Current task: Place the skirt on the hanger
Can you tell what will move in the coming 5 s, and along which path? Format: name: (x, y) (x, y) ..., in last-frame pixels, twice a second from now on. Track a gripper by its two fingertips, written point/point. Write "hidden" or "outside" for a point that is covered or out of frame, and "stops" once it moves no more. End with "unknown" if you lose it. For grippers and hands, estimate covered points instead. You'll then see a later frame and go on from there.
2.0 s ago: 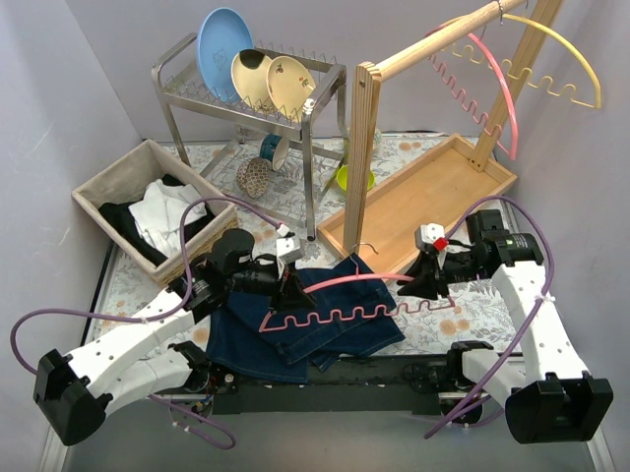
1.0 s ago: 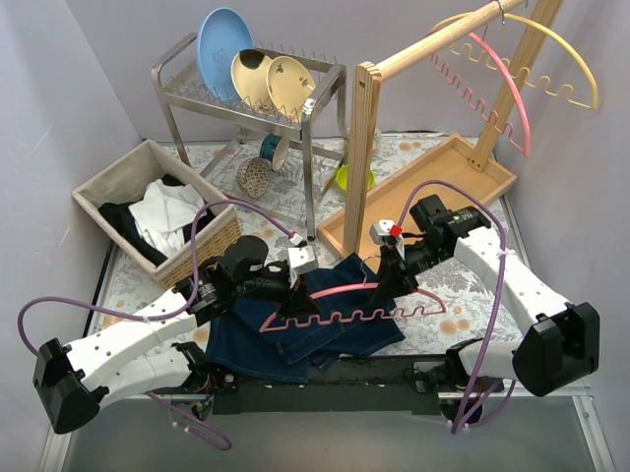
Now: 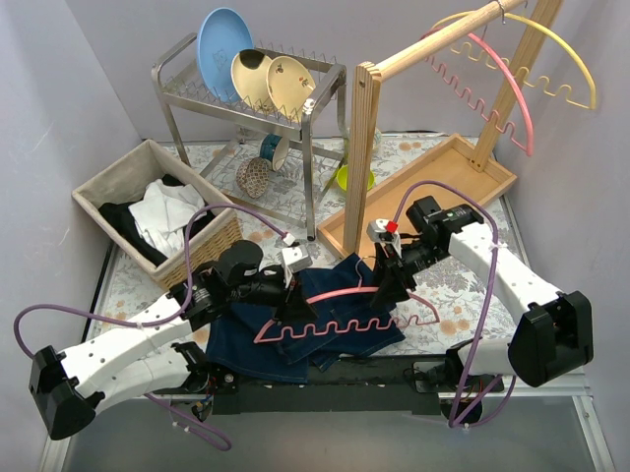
pink hanger: (346, 308) (346, 307) (350, 311) (349, 328) (341, 338) (335, 336) stops
robot's left gripper: (317, 314)/(318, 317) (315, 313)/(316, 316) (315, 311)/(316, 315) (299, 281)/(310, 306) (299, 317)/(310, 331) (293, 335)/(313, 338) (292, 355)/(316, 355) (278, 357)/(300, 357) (276, 354)/(297, 353) (284, 349)/(290, 349) (289, 346)/(293, 346)
robot's right gripper: (369, 305)/(364, 294) (365, 293)/(361, 285) (363, 289)/(363, 289) (359, 311)/(359, 311) (343, 316)/(343, 316) (328, 315)/(328, 315) (332, 315)/(332, 315) (333, 319)/(333, 319) stops

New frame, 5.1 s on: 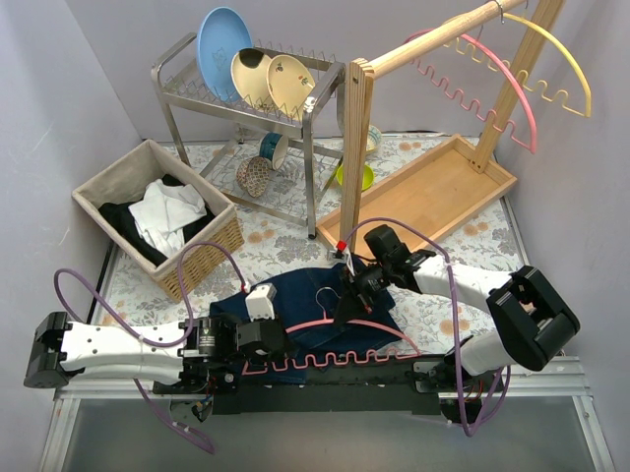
pink hanger: (332, 338) (334, 329) (335, 323) (336, 321) (336, 321) (336, 321) (336, 321) (336, 321) (335, 321) (334, 323) (329, 329)
dark blue denim skirt: (303, 320) (306, 323) (307, 326) (307, 326) (307, 326) (307, 326) (307, 326) (307, 326) (307, 328) (307, 331) (304, 335)
robot's left gripper: (290, 346)/(295, 346) (301, 345)/(304, 344) (280, 350)/(283, 349) (246, 351)/(260, 352) (293, 322)/(319, 332) (309, 331)/(330, 353) (305, 327)/(320, 347) (318, 327)/(338, 356) (316, 330)/(326, 341) (315, 318)/(319, 321) (296, 305)/(299, 308)
robot's right gripper: (332, 322)/(332, 322) (336, 312)/(336, 312) (341, 303)/(341, 303) (341, 303)/(341, 303) (341, 305)/(341, 305) (339, 305)/(339, 305) (339, 305)/(339, 305) (339, 305)/(339, 305) (339, 305)/(339, 305) (340, 306)/(340, 306) (336, 310)/(336, 310)

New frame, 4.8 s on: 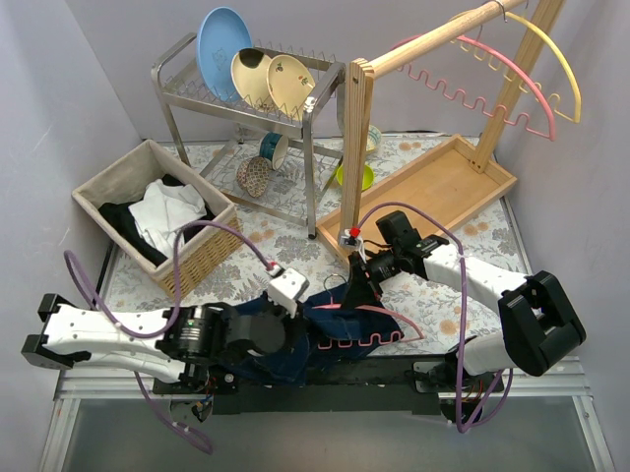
pink hanger: (333, 324) (326, 335) (325, 344) (322, 336) (325, 332) (327, 328) stops
dark blue denim skirt: (307, 333) (301, 337) (301, 341) (300, 336) (303, 344) stops
robot's left gripper: (305, 316)/(309, 319) (301, 302)/(304, 304) (304, 297)/(308, 298) (294, 292)/(297, 294) (251, 297)/(257, 297) (310, 319)/(337, 341) (354, 338)/(384, 369) (343, 328)/(377, 337) (351, 329)/(357, 330) (349, 315)/(351, 316) (346, 306)/(348, 306)
robot's right gripper: (339, 306)/(339, 306) (335, 314)/(335, 314) (328, 324)/(328, 324) (326, 316)/(326, 316) (324, 310)/(324, 310) stops

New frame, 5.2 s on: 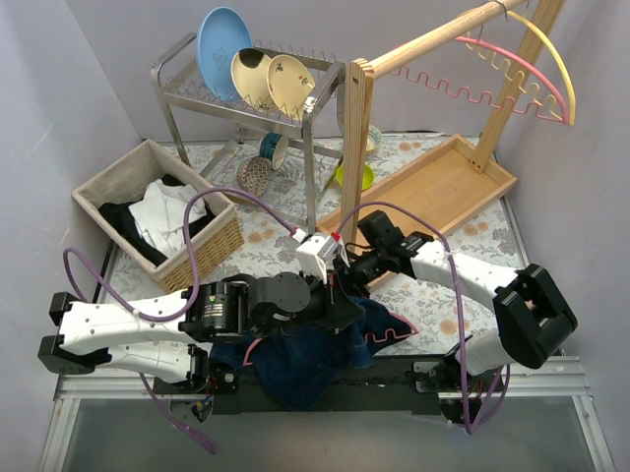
pink hanger: (330, 327) (335, 320) (351, 306) (362, 294) (355, 282) (355, 282) (356, 281) (373, 279) (388, 295) (376, 298) (376, 304)
dark blue denim skirt: (307, 349) (317, 355) (330, 338) (345, 314) (341, 303) (345, 308) (349, 313) (369, 306) (386, 315) (382, 317) (379, 318)
robot's left gripper: (362, 309)/(364, 310) (385, 339)/(395, 345) (367, 332)/(384, 349) (379, 340)/(405, 366) (403, 333)/(436, 349) (395, 351)/(397, 352) (409, 385)/(410, 386) (371, 357)/(392, 392) (305, 303)/(329, 349) (339, 285)/(359, 321) (361, 315)/(363, 319)
robot's right gripper: (329, 310)/(329, 310) (337, 310)/(337, 310) (352, 293)/(352, 293) (360, 277)/(360, 277) (355, 269)/(355, 269) (355, 268)/(355, 268) (356, 266)/(356, 266) (374, 262)/(374, 262) (387, 291)/(387, 291) (383, 290)/(383, 290) (389, 294)/(387, 284)

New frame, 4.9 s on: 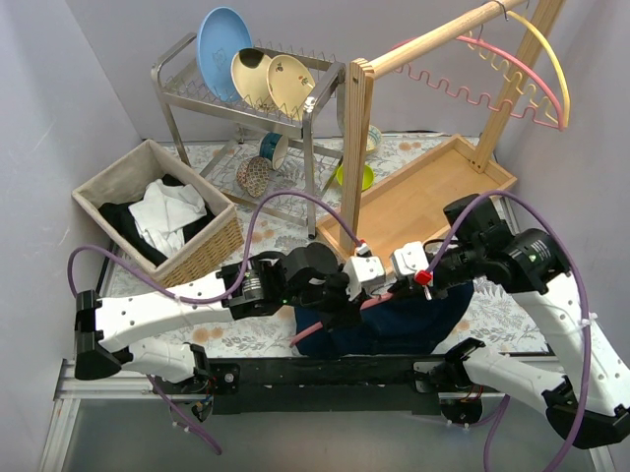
pink hanger: (377, 304) (366, 305) (395, 275) (419, 251) (429, 214) (436, 192) (435, 187) (436, 193) (433, 198) (431, 202) (430, 195)
dark blue denim skirt: (381, 318) (364, 324) (385, 295) (403, 262) (404, 223) (407, 205) (410, 208) (418, 229) (420, 241) (421, 247) (425, 245)
robot's left gripper: (361, 315)/(362, 320) (372, 310)/(375, 313) (409, 272)/(413, 274) (429, 239)/(433, 239) (442, 206)/(447, 205) (450, 184)/(455, 183) (448, 177)/(452, 175) (439, 178)/(464, 171) (427, 181)/(463, 173) (421, 188)/(463, 183) (410, 201)/(449, 197)
robot's right gripper: (388, 294)/(388, 292) (428, 237)/(455, 206) (436, 237)/(463, 219) (425, 243)/(447, 226) (432, 257)/(461, 237) (428, 263)/(455, 246) (450, 239)/(454, 238) (460, 241)/(464, 239) (457, 246)/(460, 244) (455, 246)/(459, 245) (456, 240)/(460, 238)

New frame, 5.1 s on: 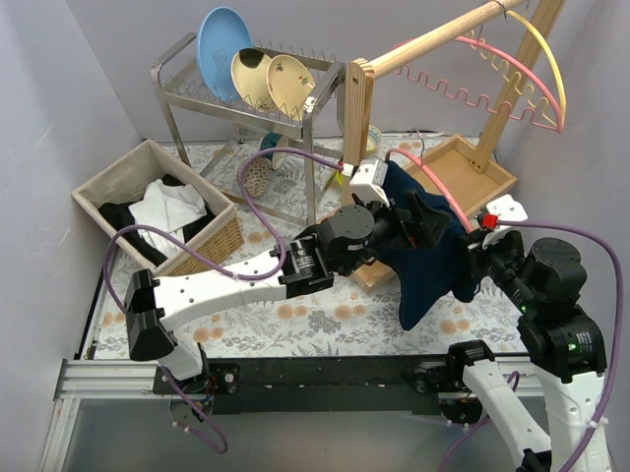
pink hanger: (430, 191) (448, 149) (454, 121) (442, 100) (438, 101) (448, 90) (488, 70) stops
dark blue denim skirt: (425, 242) (433, 203) (438, 177) (426, 159) (423, 159) (430, 151) (465, 131) (457, 120) (471, 117) (463, 106) (470, 114)
pink hanger: (481, 75) (481, 75) (481, 75) (481, 75) (481, 75) (484, 74) (484, 77) (493, 64) (500, 58) (496, 59) (502, 59)
robot's left gripper: (410, 213)/(449, 216) (351, 227)/(381, 247) (334, 249)/(363, 270) (325, 253)/(352, 273) (321, 256)/(347, 277) (319, 257)/(345, 278) (317, 257)/(343, 278) (318, 256)/(343, 277) (318, 260)/(344, 281) (302, 257)/(328, 278) (279, 255)/(311, 274)
robot's right gripper: (459, 233)/(462, 231) (477, 200)/(481, 198) (489, 180)/(494, 178) (470, 152)/(474, 150) (466, 152)/(470, 150) (472, 142)/(476, 140) (504, 121)/(508, 120) (506, 101)/(509, 101) (511, 107)/(524, 102) (524, 107)/(555, 91) (531, 93)/(551, 82)

